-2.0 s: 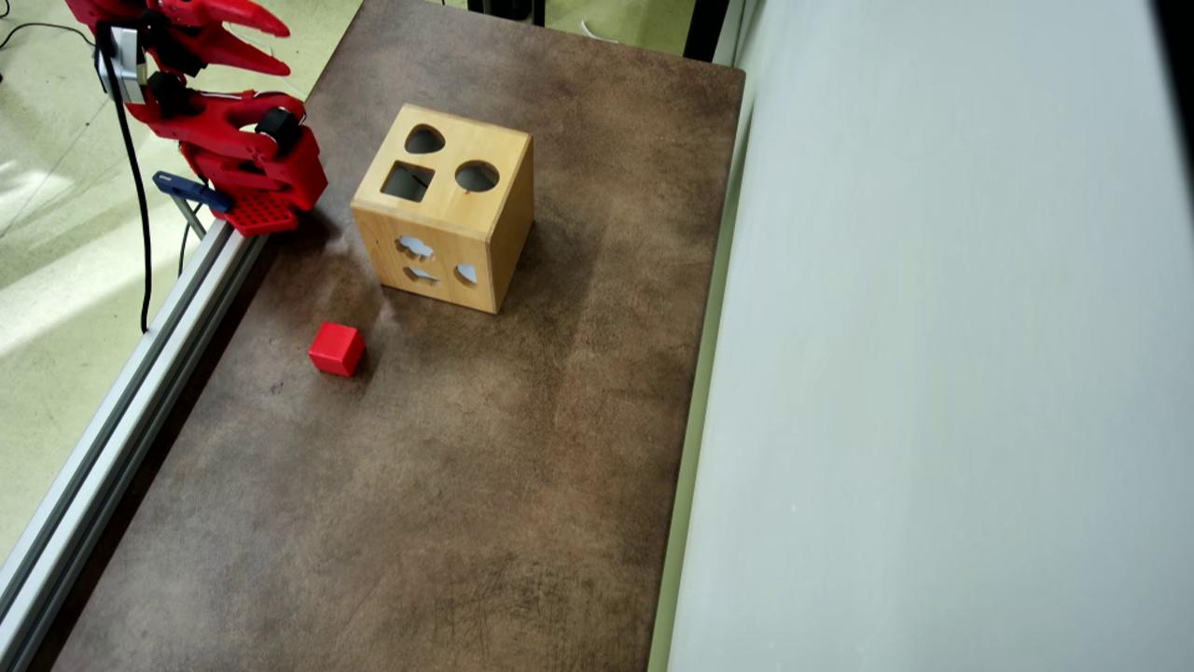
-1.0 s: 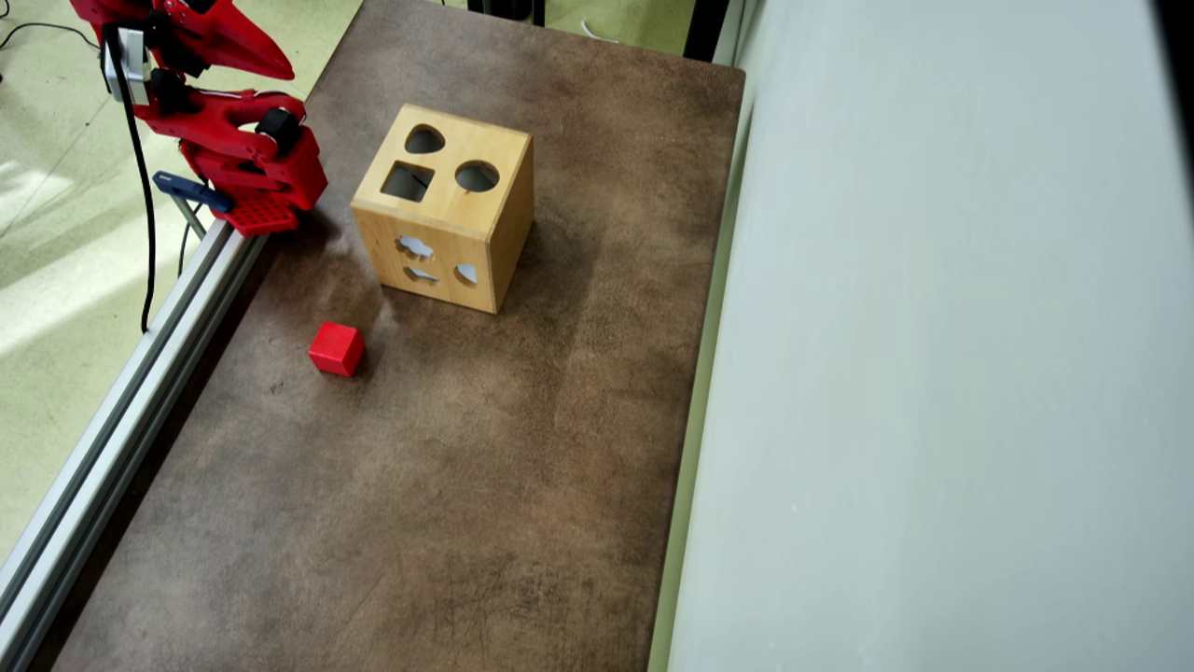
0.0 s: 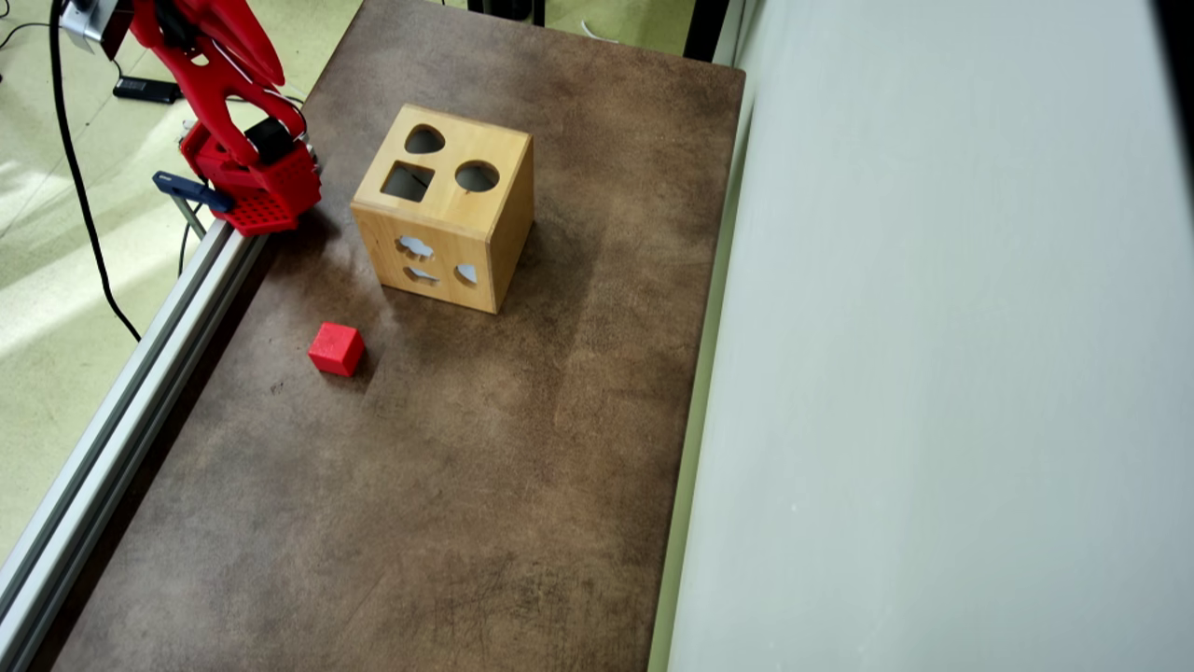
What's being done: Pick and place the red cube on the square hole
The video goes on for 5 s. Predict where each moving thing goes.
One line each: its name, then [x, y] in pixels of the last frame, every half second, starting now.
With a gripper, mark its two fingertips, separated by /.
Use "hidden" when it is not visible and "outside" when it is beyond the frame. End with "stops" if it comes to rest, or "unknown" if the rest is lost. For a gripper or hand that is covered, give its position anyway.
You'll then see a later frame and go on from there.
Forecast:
gripper: [293, 98]/[293, 98] [300, 151]/[300, 151] [322, 205]/[323, 205] [324, 220]/[324, 221] [324, 221]/[324, 221] [321, 222]/[321, 223] [315, 229]/[339, 241] [314, 230]/[340, 244] [317, 235]/[344, 251] [317, 236]/[353, 257] [309, 241]/[352, 255]

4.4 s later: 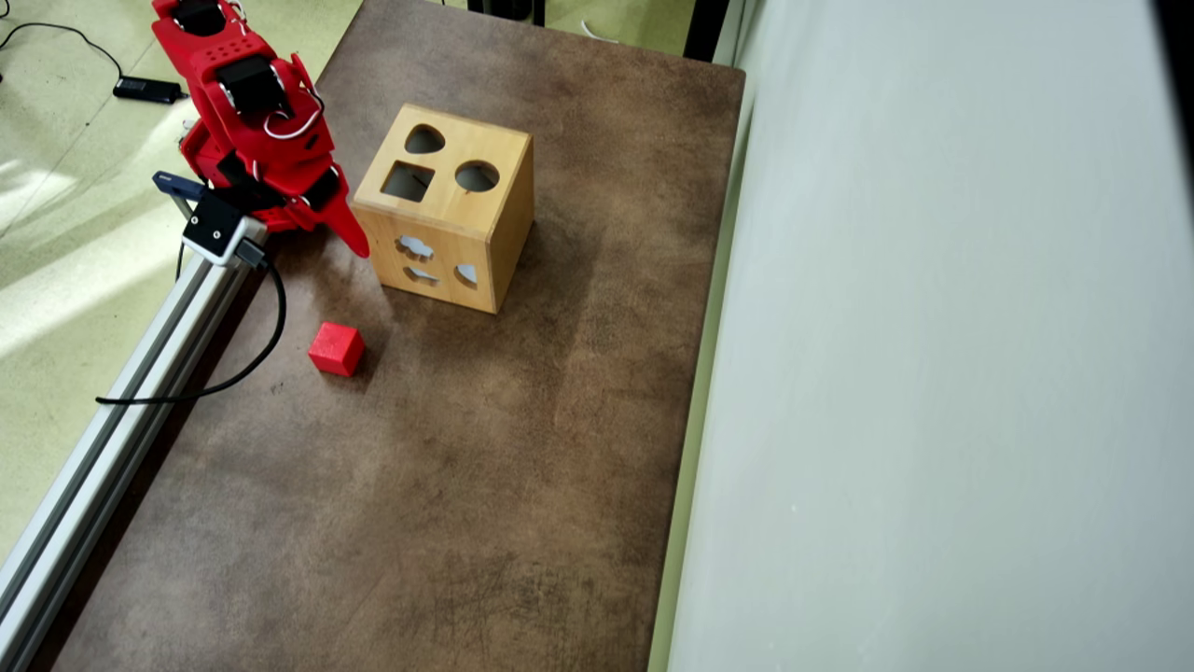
gripper: [317, 235]/[353, 256] [315, 238]/[356, 253] [280, 263]/[323, 276] [290, 297]/[333, 311] [296, 307]/[339, 321] [302, 320]/[343, 333] [306, 323]/[348, 336] [308, 324]/[349, 337] [314, 335]/[354, 348] stops

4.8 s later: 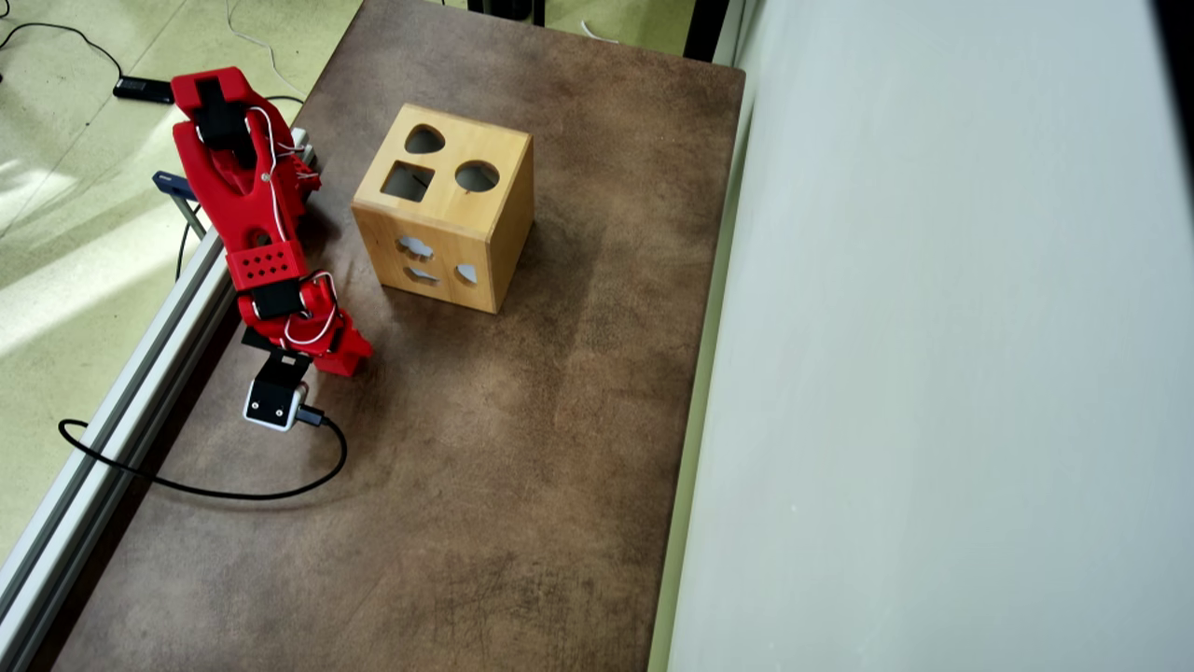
red cube: [336, 349] [334, 348] [332, 346] [320, 327] [296, 283] [276, 245] [291, 231] [325, 210] [348, 183] [368, 169] [379, 166]
gripper: [318, 340]/[358, 352] [318, 340]/[356, 352] [318, 340]/[344, 348] [314, 340]/[340, 348] [285, 273]/[312, 281] [269, 240]/[296, 247] [274, 233]/[302, 238] [319, 208]/[345, 212] [339, 185]/[365, 188] [362, 163]/[387, 165] [370, 163]/[394, 169]

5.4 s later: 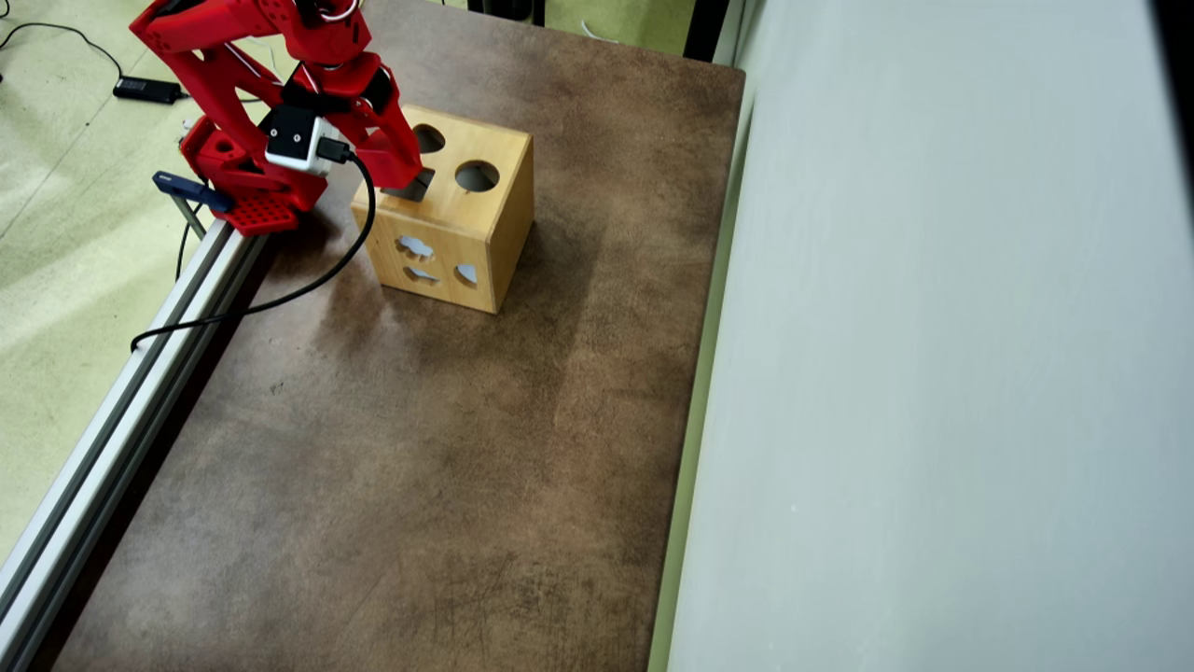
gripper: [379, 160]/[404, 164] [381, 163]/[406, 168] [380, 160]/[405, 165] [384, 154]/[409, 158] [385, 157]/[410, 162] [384, 160]/[410, 165] [385, 163]/[411, 169] [391, 158]/[417, 164] [392, 156]/[418, 161] [392, 153]/[456, 165] [377, 121]/[438, 113]

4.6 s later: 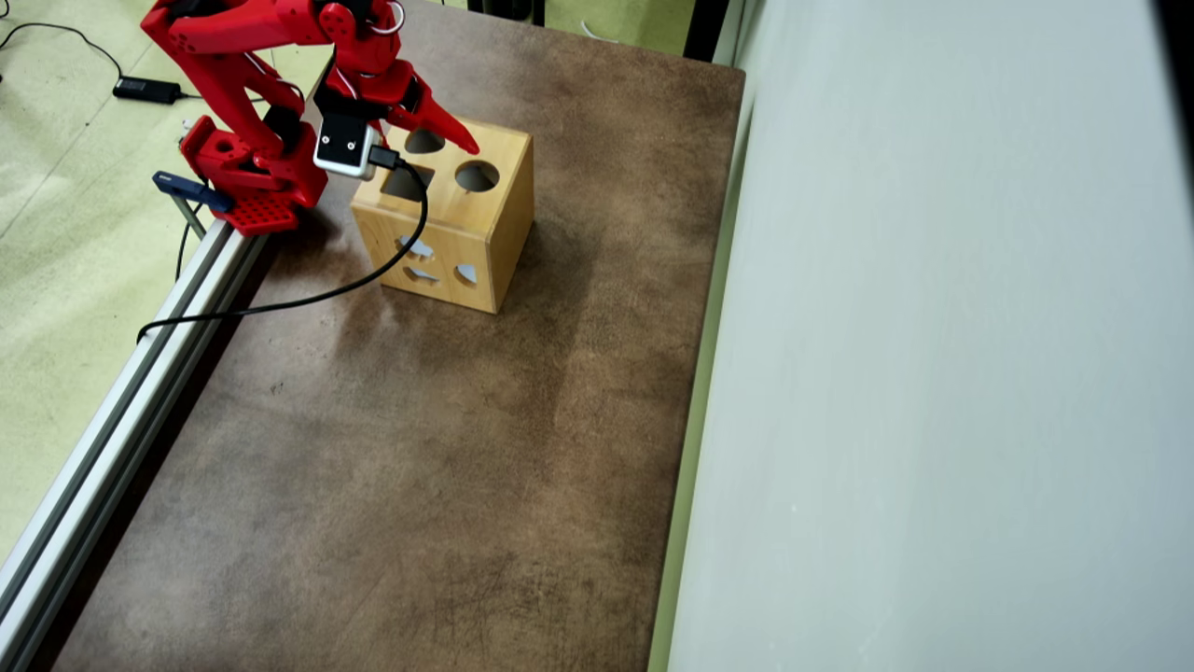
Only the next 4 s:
gripper: [392, 152]/[459, 164] [369, 111]/[424, 95] [345, 87]/[384, 53] [359, 88]/[401, 67] [374, 96]/[426, 84] stops

